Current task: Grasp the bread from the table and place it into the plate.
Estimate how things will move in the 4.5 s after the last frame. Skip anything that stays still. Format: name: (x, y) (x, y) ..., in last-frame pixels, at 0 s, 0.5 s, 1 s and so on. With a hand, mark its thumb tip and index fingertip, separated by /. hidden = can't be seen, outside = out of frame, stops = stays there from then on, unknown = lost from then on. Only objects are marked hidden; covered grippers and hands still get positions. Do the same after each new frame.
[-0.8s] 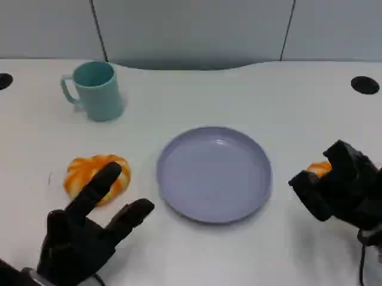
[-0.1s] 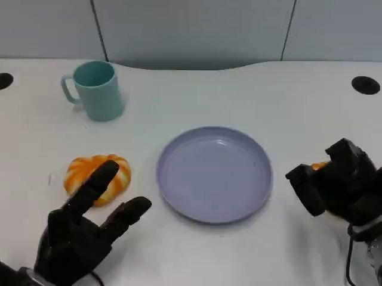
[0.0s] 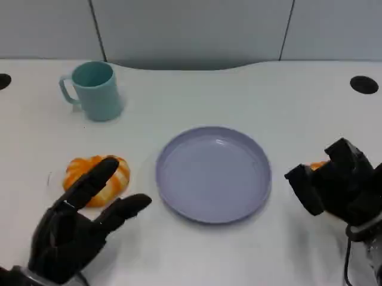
orange striped bread bun: (97, 179) (97, 179) (97, 178) (99, 162) (121, 114) (204, 128) (213, 191) stops
left robot hand: (61, 213)/(114, 161) (115, 191)/(119, 116) (106, 187)/(110, 139) (112, 167)/(115, 132) (134, 117)/(138, 91) (215, 130)/(224, 106) (215, 152)/(220, 92) (150, 175)/(181, 120) (86, 198)/(143, 147) (21, 221)/(104, 175)
right robot hand: (369, 170)/(331, 155) (371, 169)/(326, 155) (369, 179)/(324, 165) (368, 175)/(321, 162) (365, 171)/(316, 159) (360, 173)/(311, 164) (361, 178)/(310, 167) (364, 179)/(316, 167) (368, 180)/(322, 167) (371, 181)/(328, 166)

